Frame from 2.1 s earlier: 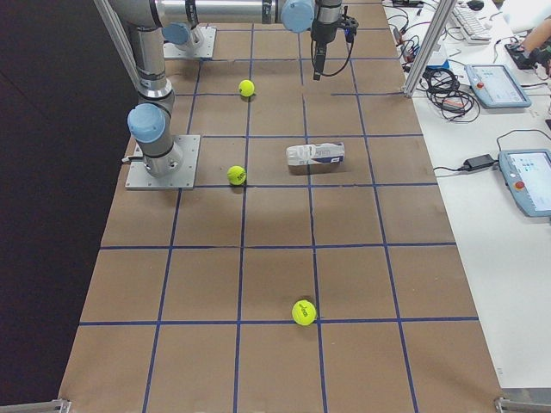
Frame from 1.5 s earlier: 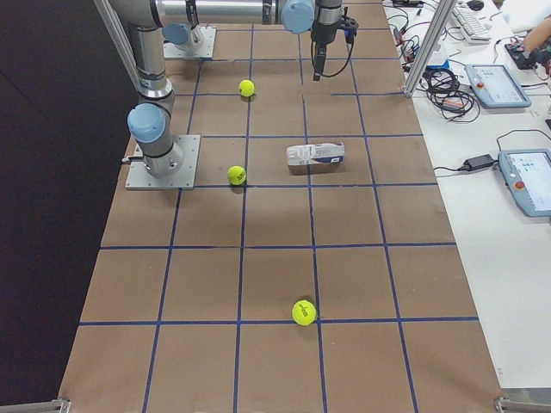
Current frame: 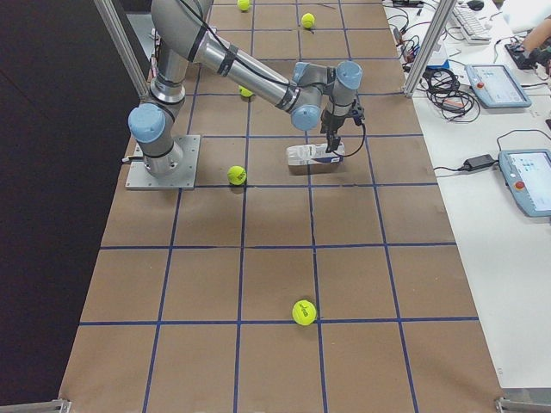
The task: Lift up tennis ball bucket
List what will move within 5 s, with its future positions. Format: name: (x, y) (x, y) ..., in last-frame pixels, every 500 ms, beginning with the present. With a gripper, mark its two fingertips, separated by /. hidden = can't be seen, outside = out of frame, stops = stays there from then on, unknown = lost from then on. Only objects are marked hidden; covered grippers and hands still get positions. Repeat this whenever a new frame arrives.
clear tennis ball can: (315, 154) (315, 154) (316, 153) (325, 128) (334, 102) (339, 93) (344, 89) stops
robot's left gripper: outside outside outside outside outside outside outside outside (318, 5)/(322, 12) (336, 38)/(341, 39) (336, 59)/(342, 54)
robot's right gripper: (323, 134)/(328, 152) (318, 142)/(324, 159) (319, 147)/(323, 160) (327, 139)/(332, 150) (337, 94)/(349, 101) (339, 75)/(353, 75) (337, 78)/(352, 74) (333, 79)/(349, 76) (331, 77)/(351, 73) (339, 64)/(360, 62) (349, 68)/(368, 77)

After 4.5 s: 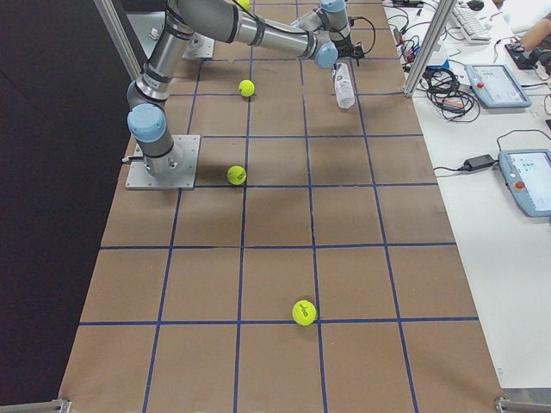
clear tennis ball can: (343, 85) (343, 85) (344, 85) (345, 80) (346, 74) (347, 66) (347, 58) (346, 51) (339, 51) stops
robot's left gripper: (336, 37)/(341, 38) (337, 58)/(342, 53) (336, 70)/(341, 64) (336, 74)/(340, 71) (342, 61)/(342, 60) (344, 39)/(344, 39) (348, 35)/(348, 36) (339, 38)/(339, 39) (332, 38)/(332, 39) (335, 39)/(334, 44) (339, 13)/(337, 26)
robot's right gripper: (338, 65)/(359, 63) (350, 67)/(369, 76) (334, 63)/(343, 80) (330, 60)/(334, 77) (328, 62)/(332, 79) (326, 65)/(328, 83) stops

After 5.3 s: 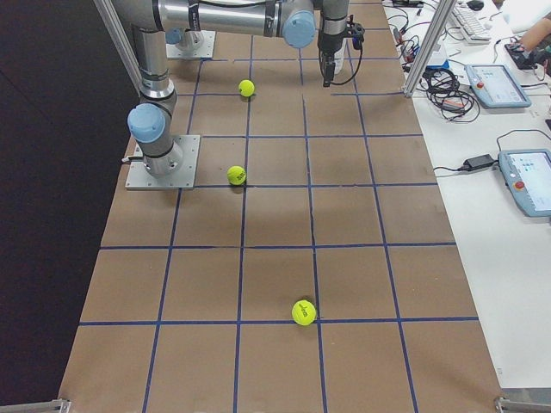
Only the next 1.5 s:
robot's left gripper: outside/(327, 11) outside/(302, 3) outside outside

